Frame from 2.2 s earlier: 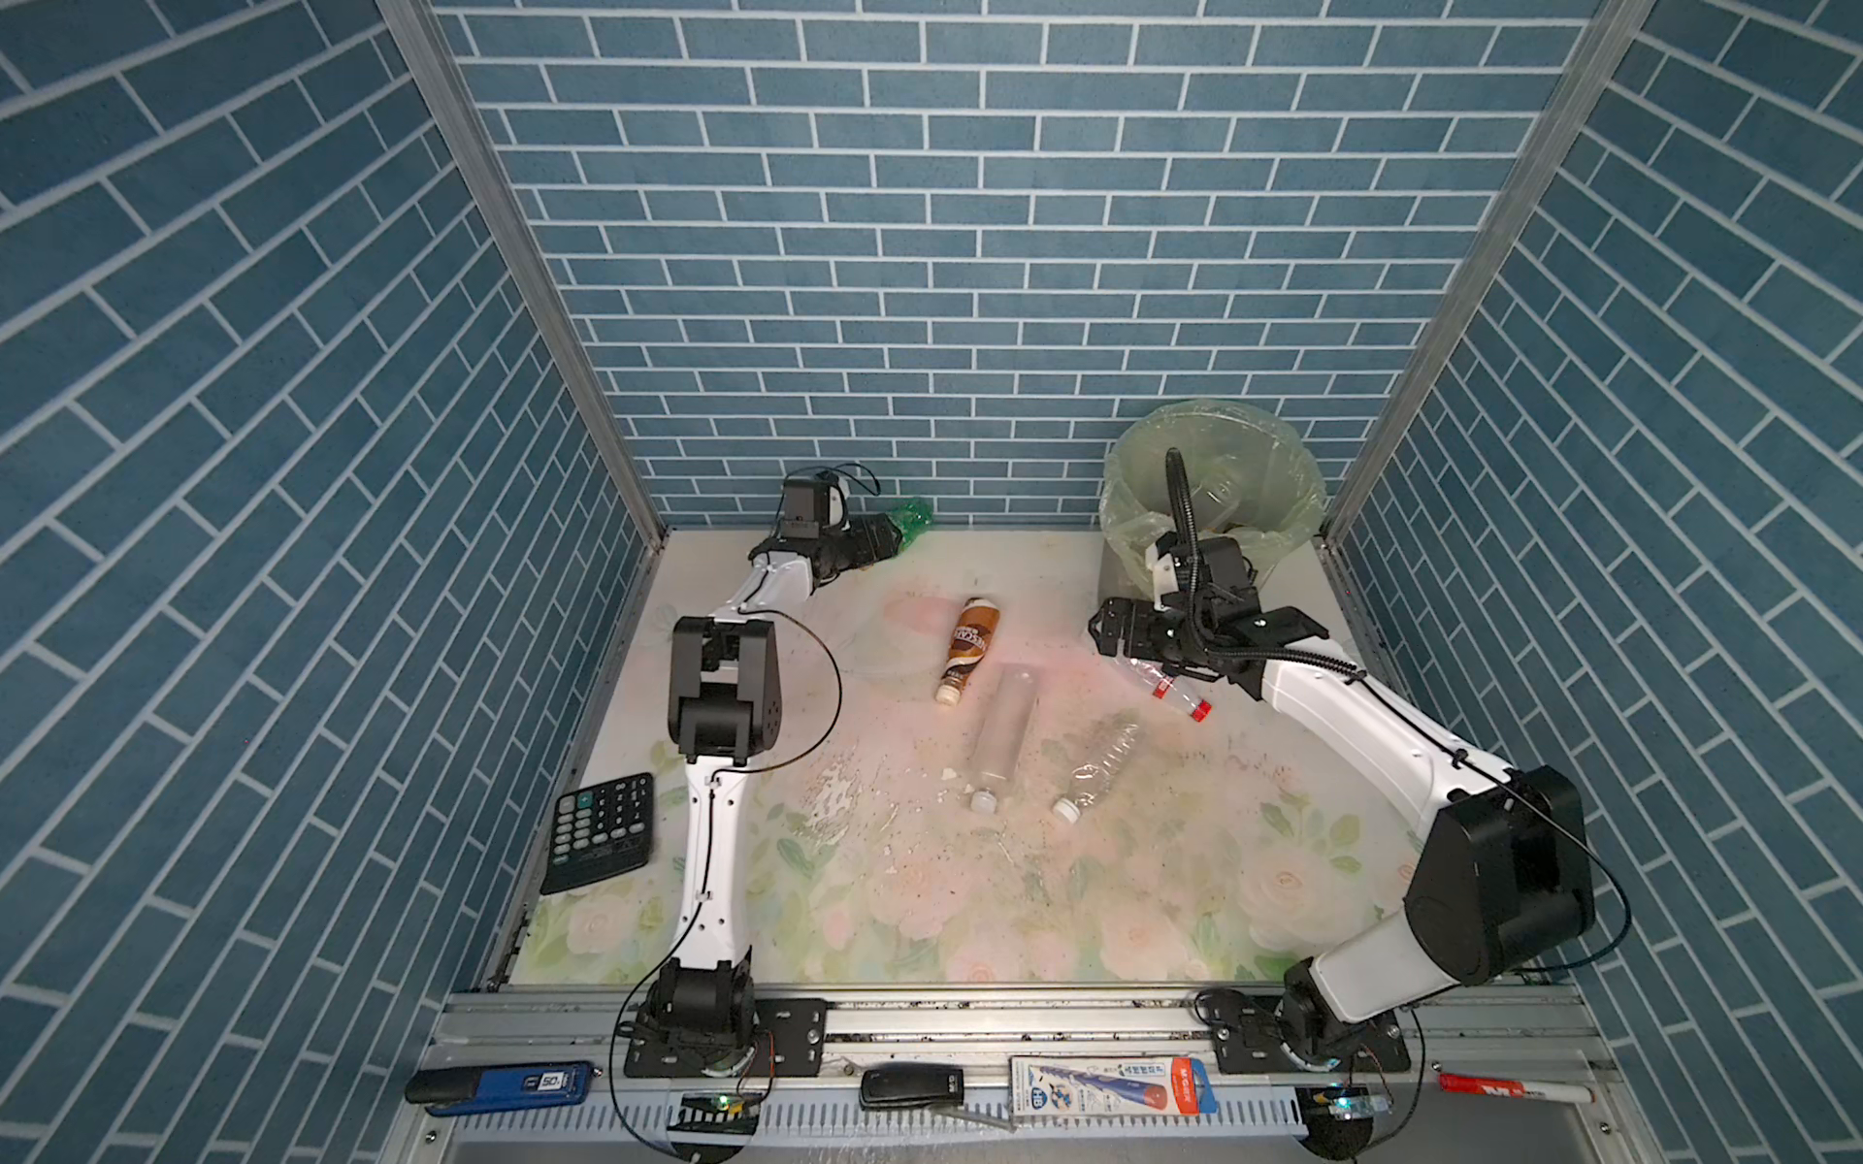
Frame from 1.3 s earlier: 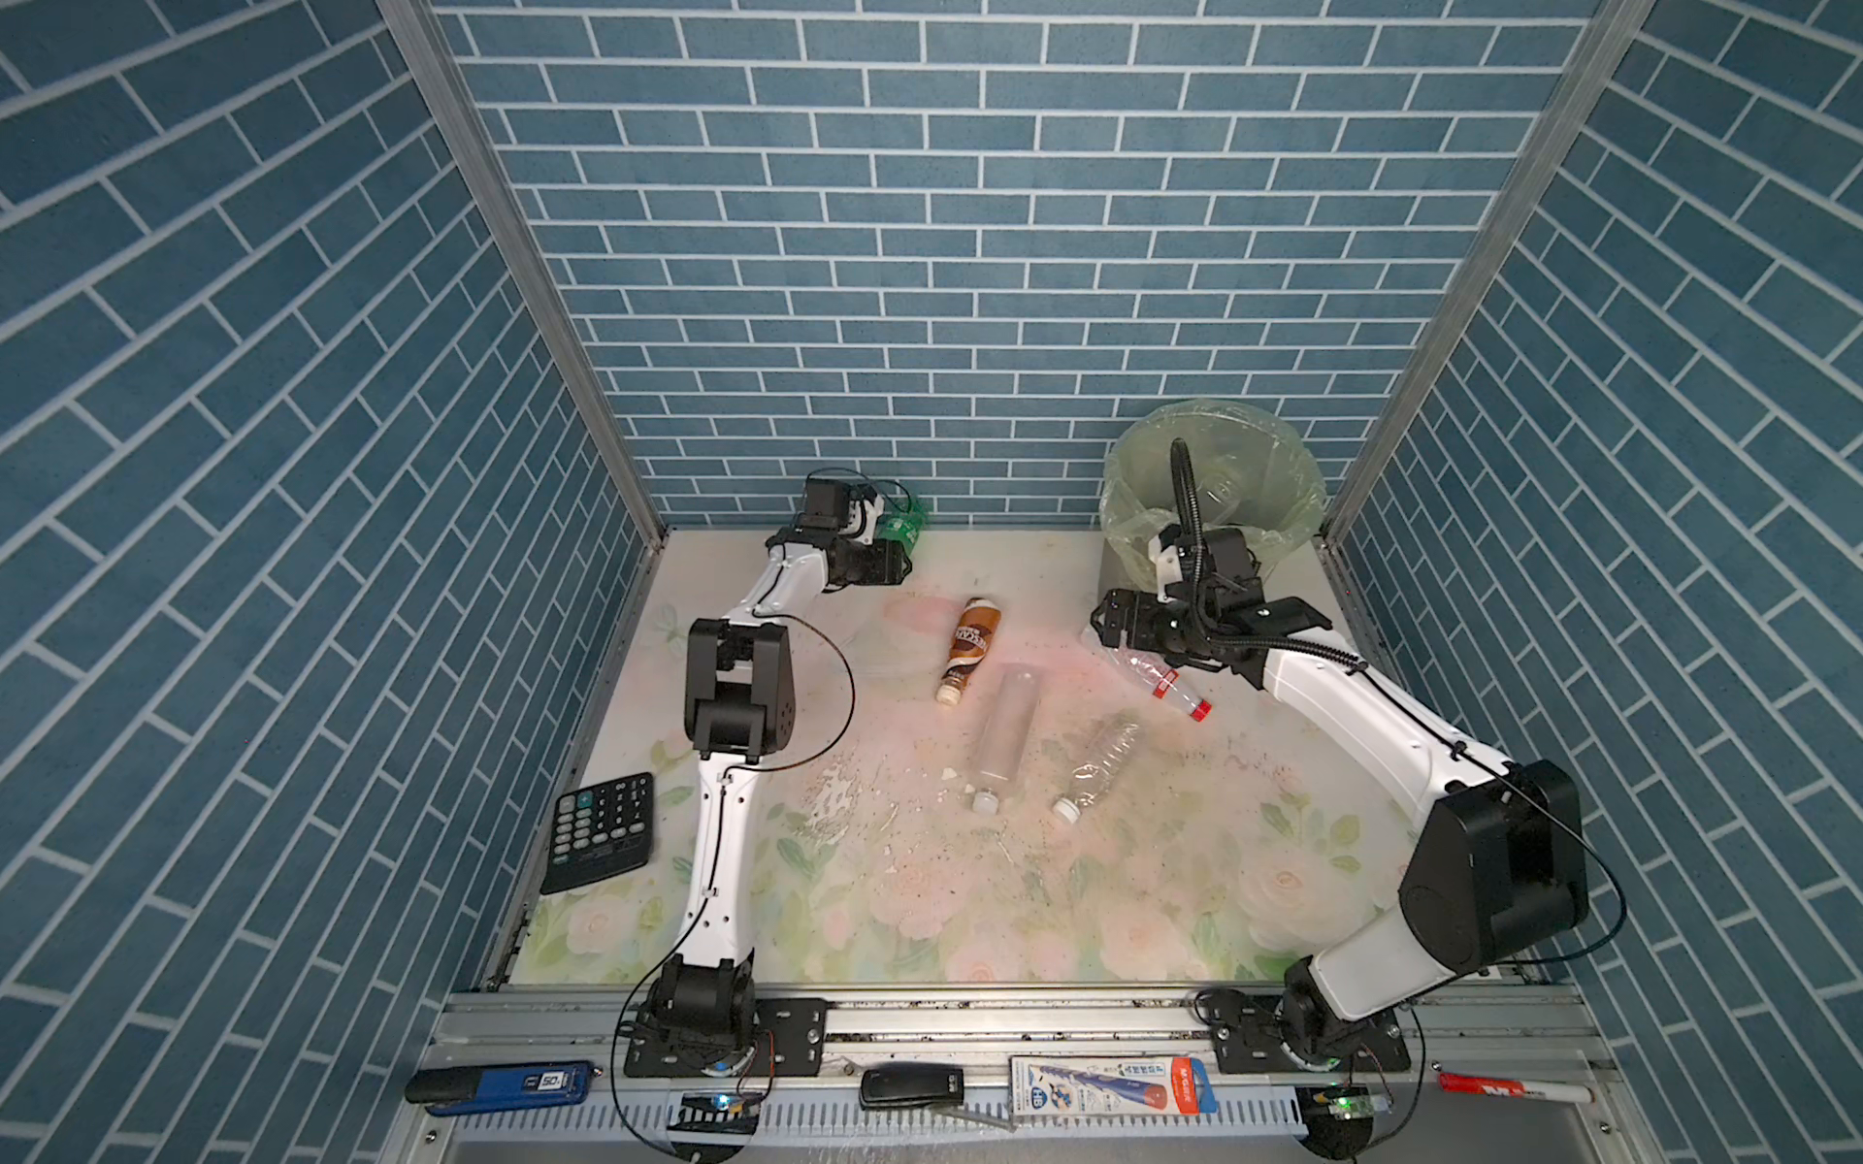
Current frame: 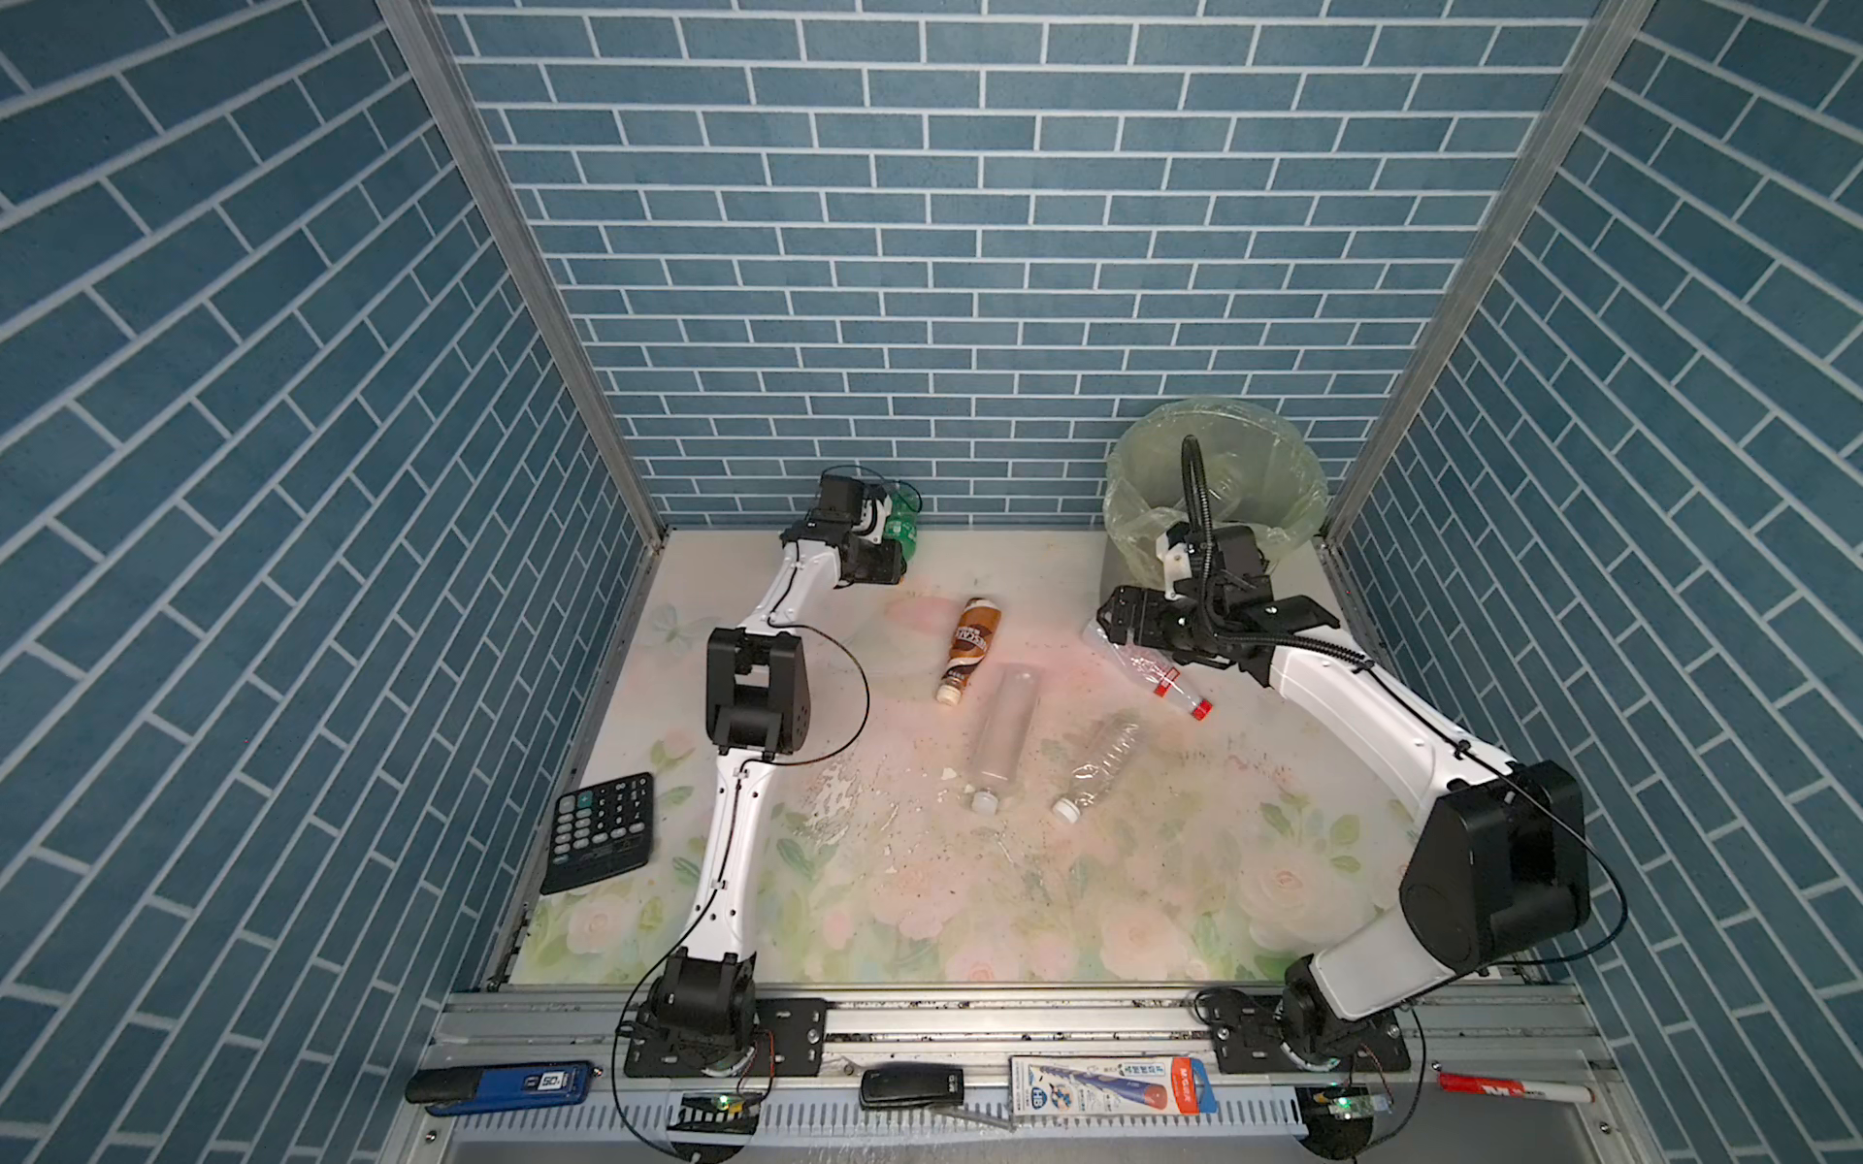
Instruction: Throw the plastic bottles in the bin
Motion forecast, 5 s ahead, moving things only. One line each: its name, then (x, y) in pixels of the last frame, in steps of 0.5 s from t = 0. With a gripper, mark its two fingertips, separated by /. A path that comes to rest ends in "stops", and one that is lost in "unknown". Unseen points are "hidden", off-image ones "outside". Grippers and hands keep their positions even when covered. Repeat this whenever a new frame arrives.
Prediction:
green plastic bottle: (899, 530) (899, 531) (899, 534) (900, 542) (923, 550) (987, 552) (1020, 560) (1028, 560) (1065, 515) (1218, 390) (1262, 431)
robot's left gripper: (883, 566)/(906, 567) (879, 574)/(904, 574) (887, 573)/(902, 572) (889, 588)/(904, 586) (915, 608)/(931, 605) (977, 607)/(993, 606) (1006, 617)/(1022, 617) (1022, 619)/(1038, 621) (1006, 609)/(1054, 616) (1027, 524)/(1085, 538) (1040, 540)/(1097, 555)
robot's right gripper: (1101, 615)/(1164, 625) (1101, 614)/(1164, 625) (1101, 614)/(1164, 625) (1100, 603)/(1163, 614) (1067, 557)/(1127, 568) (1019, 536)/(1071, 555) (1004, 523)/(1049, 544) (1005, 527)/(1034, 543) (1023, 507)/(1051, 516) (1171, 355)/(1213, 358) (1308, 276)/(1391, 279)

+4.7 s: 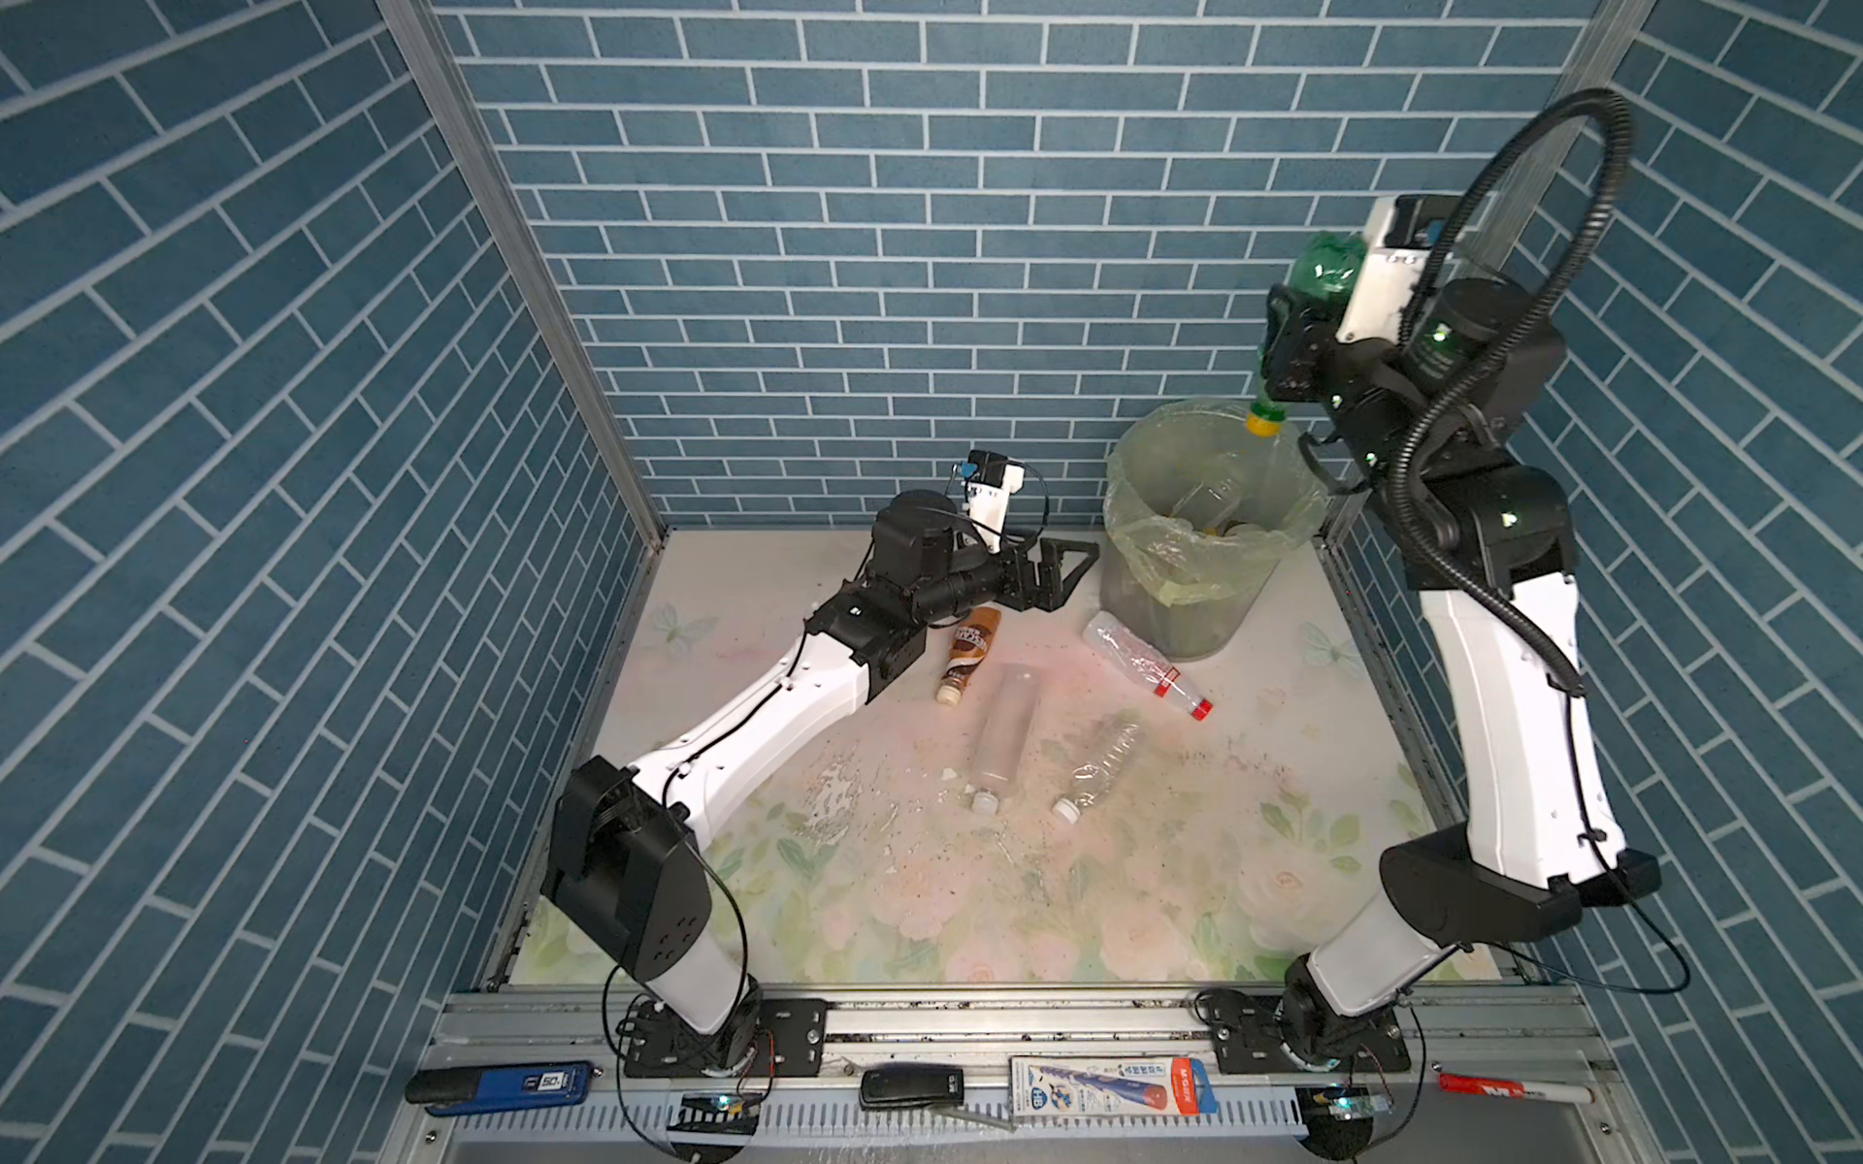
green plastic bottle: (1304, 326) (1234, 501) (1179, 506) (1179, 506) hidden hidden hidden hidden hidden hidden hidden
brown labelled bottle: (967, 646) (967, 646) (967, 646) (967, 646) (967, 646) (967, 646) (967, 646) (968, 646) (972, 646) (967, 637) (972, 570)
robot's left gripper: (1039, 536)/(1096, 550) (1041, 546)/(1098, 560) (1044, 554)/(1100, 568) (1000, 573)/(1064, 580) (929, 641)/(995, 637) (919, 669)/(983, 667) (922, 682)/(978, 681) (929, 684)/(974, 685) (936, 690)/(967, 691) (950, 690)/(970, 690) (969, 632)/(987, 630)
robot's right gripper: (1273, 292)/(1327, 293) (1207, 386)/(1296, 380) (1226, 379)/(1321, 372) (1189, 389)/(1280, 379) (1051, 475)/(1129, 452) (1020, 527)/(1092, 508) (1025, 536)/(1096, 520) (1022, 544)/(1093, 528) (1021, 543)/(1092, 528) (1021, 550)/(1091, 535) (1012, 547)/(1078, 543)

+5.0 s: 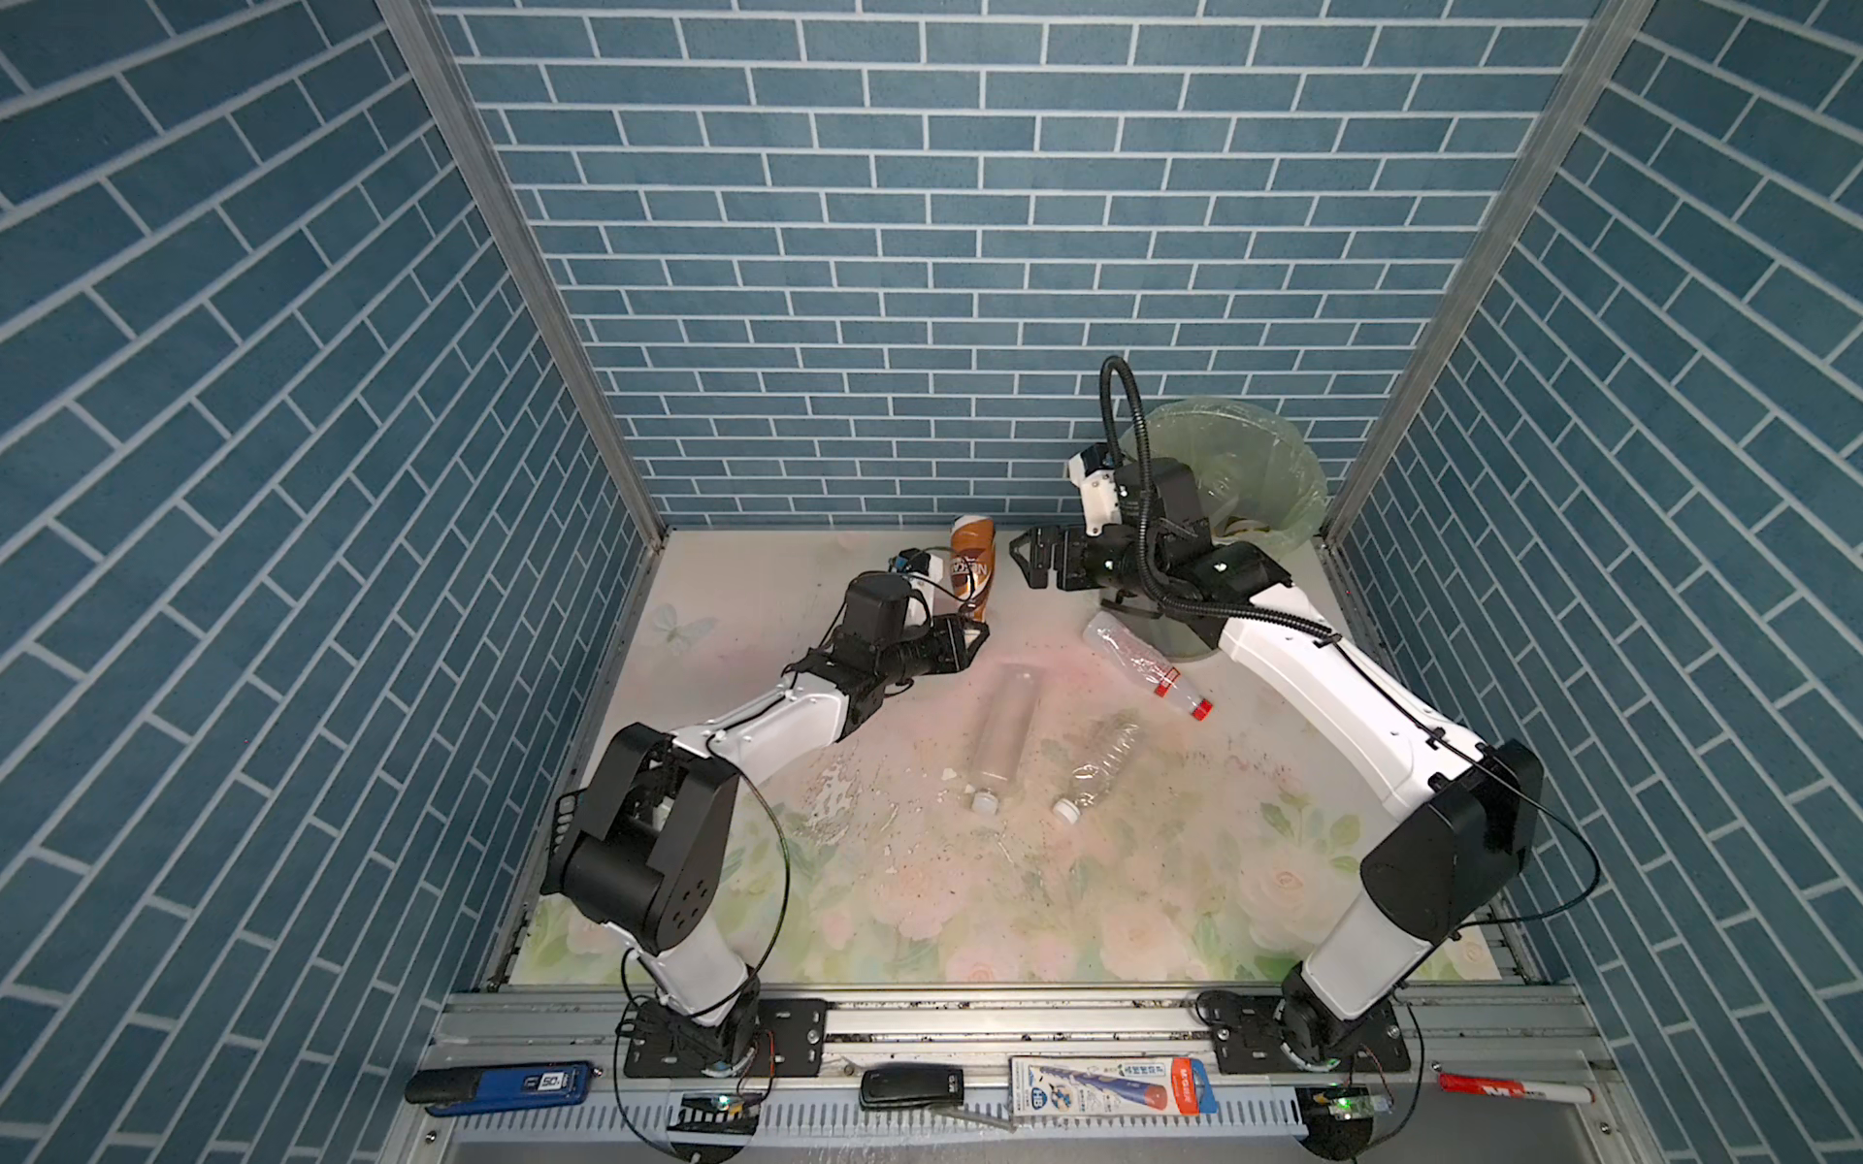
brown labelled bottle: (972, 570) (972, 574) (971, 576) (971, 571) (995, 560) (1130, 470) (1369, 335) (1266, 451) (1202, 512) (1202, 512) hidden
robot's left gripper: (969, 632)/(987, 630) (974, 633)/(990, 630) (971, 638)/(987, 635) (966, 636)/(991, 632) (951, 625)/(997, 620) (969, 552)/(1024, 556) (1026, 529)/(1083, 541) (1023, 542)/(1081, 556) (1022, 549)/(1079, 561) (1010, 576)/(1068, 586) (969, 624)/(1031, 633)
robot's right gripper: (1012, 547)/(1078, 543) (977, 551)/(1026, 559) (955, 545)/(985, 554) (955, 547)/(977, 553) (974, 542)/(996, 546) (1085, 447)/(1111, 449) (1376, 290)/(1423, 293) (1197, 441)/(1275, 444) (1222, 397)/(1306, 404) (1204, 416)/(1285, 423) (1082, 553)/(1155, 540)

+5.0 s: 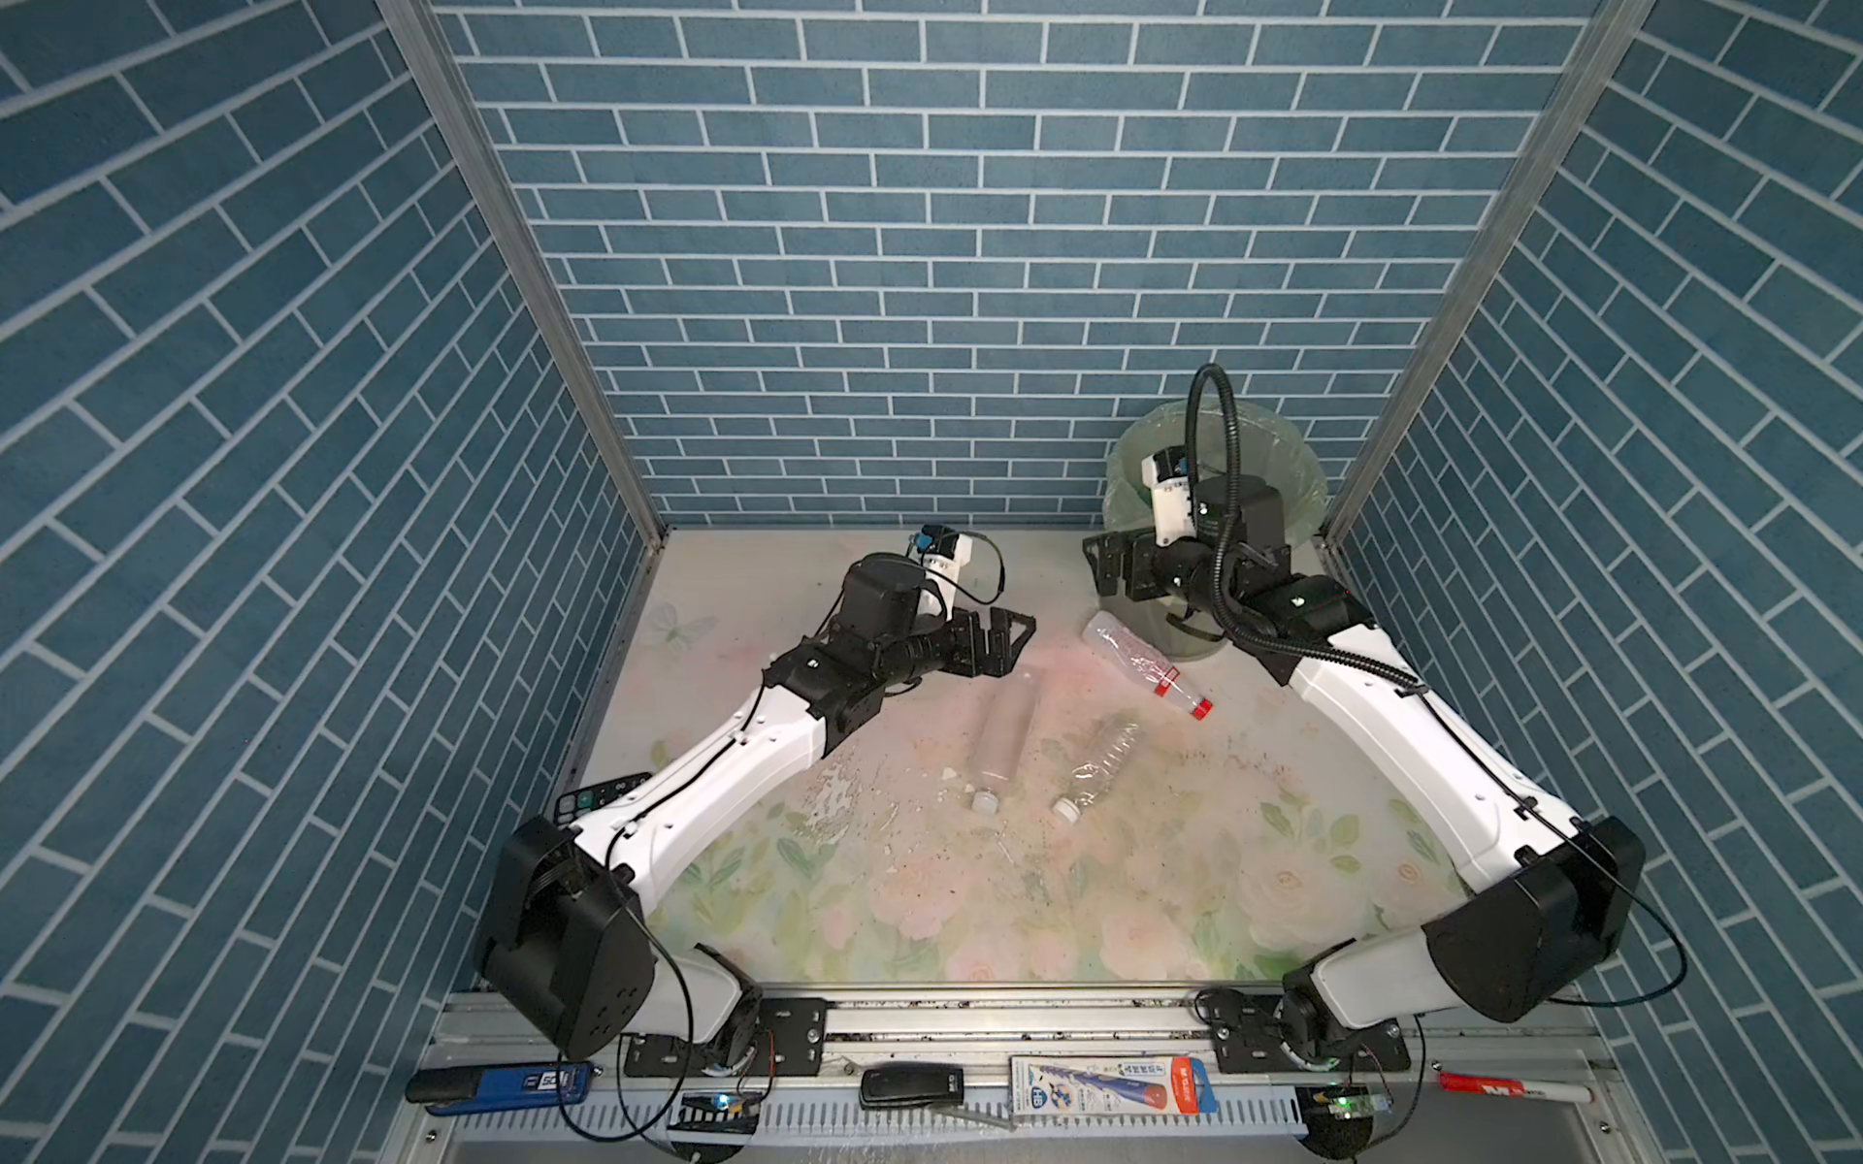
large frosted clear bottle: (1001, 733) (1001, 733) (1001, 733) (1001, 733) (990, 731) (983, 693) (984, 658) (992, 649) (996, 649) (1010, 634) (1101, 517)
robot's left gripper: (973, 617)/(1035, 626) (938, 708)/(1000, 712) (962, 738)/(1029, 758) (972, 743)/(1024, 764) (975, 751)/(1011, 765) (944, 732)/(978, 731) (974, 677)/(1004, 673) (979, 675)/(1010, 673) (983, 672)/(1014, 671) (957, 669)/(1016, 669) (961, 609)/(1025, 613)
robot's right gripper: (1088, 544)/(1161, 531) (1067, 654)/(1136, 637) (1096, 687)/(1167, 679) (1130, 686)/(1199, 689) (1130, 689)/(1198, 693) (1119, 684)/(1183, 694) (1059, 614)/(1111, 633) (995, 574)/(1044, 592) (973, 593)/(1002, 603) (983, 584)/(1007, 591) (1066, 481)/(1095, 487)

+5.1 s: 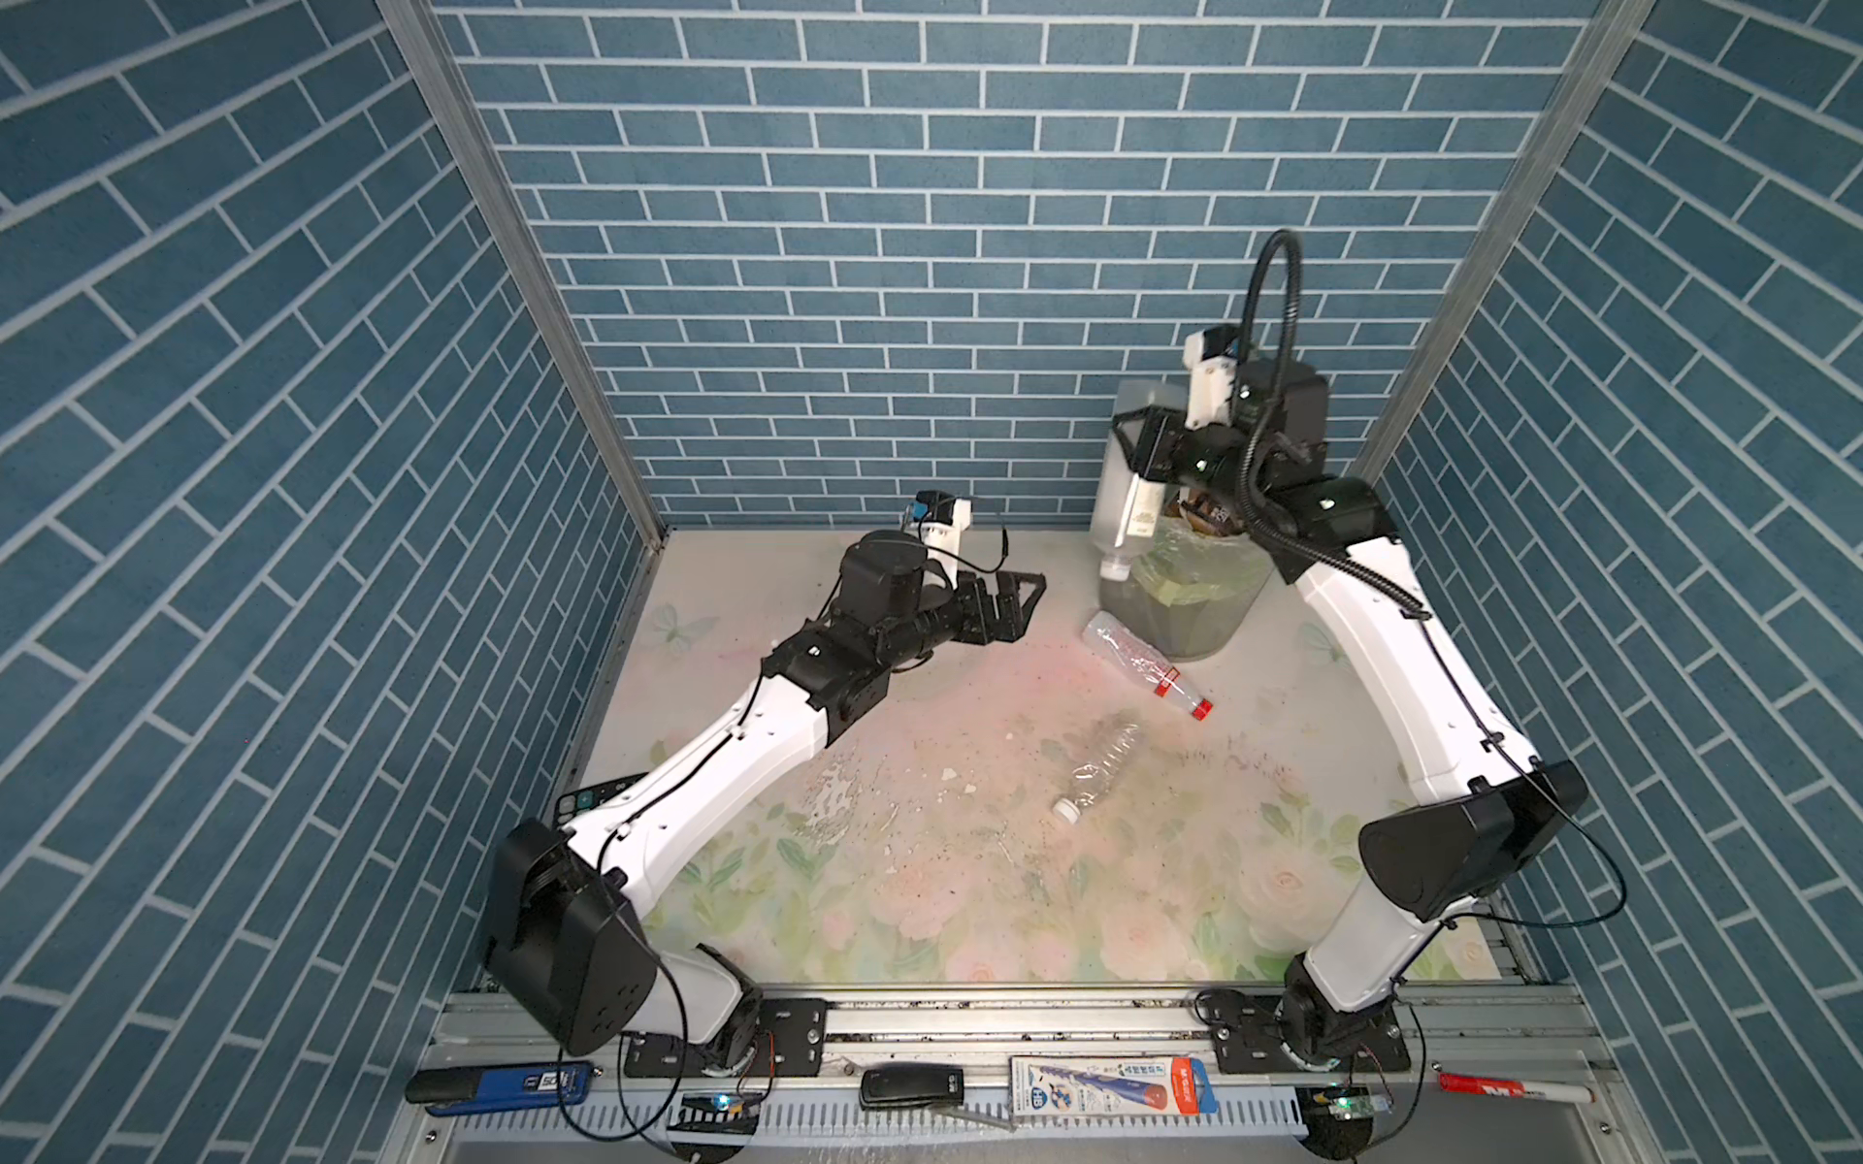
large frosted clear bottle: (1132, 477) (1292, 356) (1244, 474) (1246, 506) stops
robot's left gripper: (980, 579)/(1044, 584) (1039, 518)/(1105, 531) (1040, 537)/(1106, 551) (1041, 552)/(1105, 564) (1034, 581)/(1097, 593) (1032, 660)/(1097, 683) (1051, 749)/(1111, 789) (1051, 777)/(1098, 813) (1063, 784)/(1090, 804) (1065, 779)/(1089, 796) (1069, 765)/(1092, 782)
robot's right gripper: (1115, 421)/(1147, 426) (1313, 251)/(1364, 252) (1200, 406)/(1279, 405) (1249, 357)/(1339, 362) (1215, 413)/(1298, 418) (1233, 543)/(1318, 552) (1203, 691)/(1276, 709) (1184, 704)/(1250, 730) (1186, 700)/(1249, 729) (1181, 699)/(1240, 731) (1177, 694)/(1231, 729)

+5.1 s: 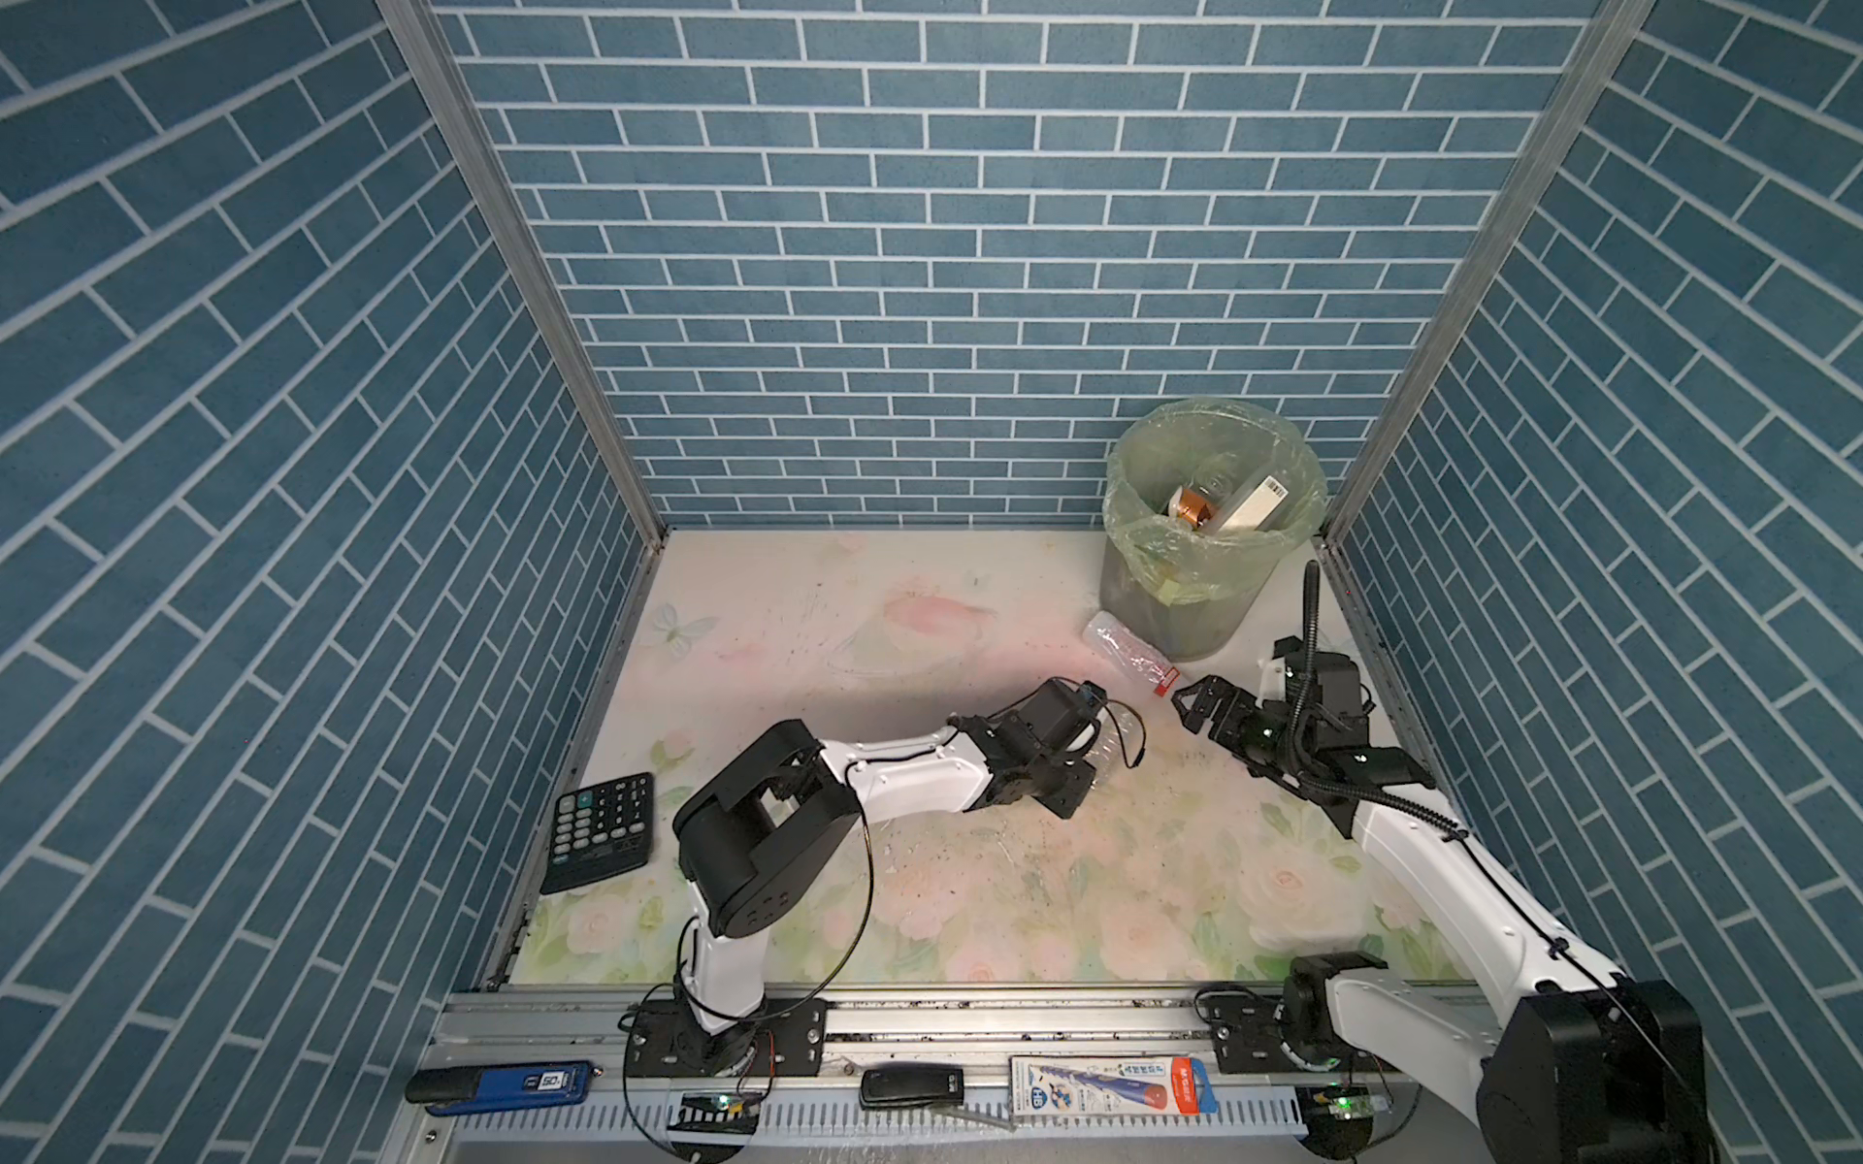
ribbed clear bottle with white cap: (1095, 765) (1090, 765) (1089, 761) (1092, 746) (1098, 726) (1101, 718) (1103, 713) (1130, 690) (1189, 599) (1301, 420) (1380, 317)
robot's left gripper: (1064, 770)/(1089, 787) (1055, 788)/(1084, 806) (1065, 789)/(1084, 801) (1077, 758)/(1097, 769) (1081, 750)/(1102, 761) (1082, 746)/(1103, 757) (1072, 738)/(1105, 754) (1046, 709)/(1111, 739) (1038, 643)/(1108, 674) (1062, 561)/(1136, 591) (1033, 542)/(1104, 567)
robot's right gripper: (1177, 697)/(1231, 731) (1176, 699)/(1230, 734) (1178, 703)/(1230, 738) (1174, 685)/(1219, 725) (1137, 664)/(1169, 704) (1097, 663)/(1115, 686) (1103, 664)/(1116, 680) (1114, 669)/(1129, 683) (1157, 582)/(1178, 590) (1278, 345)/(1310, 350) (1301, 284)/(1337, 293)

